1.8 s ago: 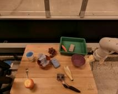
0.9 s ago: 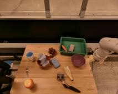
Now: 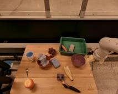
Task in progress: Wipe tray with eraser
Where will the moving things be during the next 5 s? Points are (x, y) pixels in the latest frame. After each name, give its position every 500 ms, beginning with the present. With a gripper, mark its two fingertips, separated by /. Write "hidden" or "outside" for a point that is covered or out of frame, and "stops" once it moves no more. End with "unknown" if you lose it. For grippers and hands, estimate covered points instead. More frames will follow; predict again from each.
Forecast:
robot's right gripper: (88, 62)/(101, 63) (88, 59)/(100, 60) (81, 53)/(93, 52) (75, 50)/(86, 48) (75, 49)/(86, 48) (69, 47)/(79, 46) (69, 46)/(78, 46) (69, 47)/(78, 47) (69, 48)/(77, 49) (68, 49)/(77, 50) (68, 50)/(74, 50)

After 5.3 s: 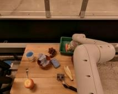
grey rectangular eraser: (70, 47) (73, 48) (77, 47) (74, 45) (70, 45) (75, 47) (76, 44) (73, 43) (71, 44) (72, 43) (74, 42)
robot's right gripper: (70, 49)/(73, 49) (74, 48)/(74, 48) (78, 48)/(78, 48) (75, 46)/(75, 46) (71, 45)/(71, 45) (76, 47)/(77, 47) (77, 45)/(78, 45) (72, 43)/(73, 43) (72, 45)/(73, 45) (78, 44)/(79, 44) (75, 43)/(75, 43)

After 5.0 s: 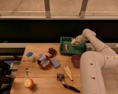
grey rectangular eraser: (74, 42) (69, 44) (73, 44) (73, 43) (73, 43) (75, 44) (77, 44) (76, 44) (75, 45) (78, 46) (79, 46)
robot's right gripper: (75, 43)/(75, 43) (70, 44)/(70, 44) (74, 45)/(74, 45) (75, 43)/(76, 44) (70, 44)/(70, 44) (73, 46)/(74, 46) (79, 45)/(79, 45) (78, 44)/(78, 44) (75, 46)/(75, 46) (79, 47)/(80, 47) (81, 45)/(81, 45)

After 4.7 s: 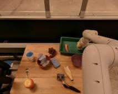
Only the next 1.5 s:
grey rectangular eraser: (79, 46) (78, 46) (77, 46) (77, 46)
robot's right gripper: (80, 47)/(81, 47) (79, 44)/(80, 44) (75, 46)/(76, 46) (79, 46)/(80, 46)

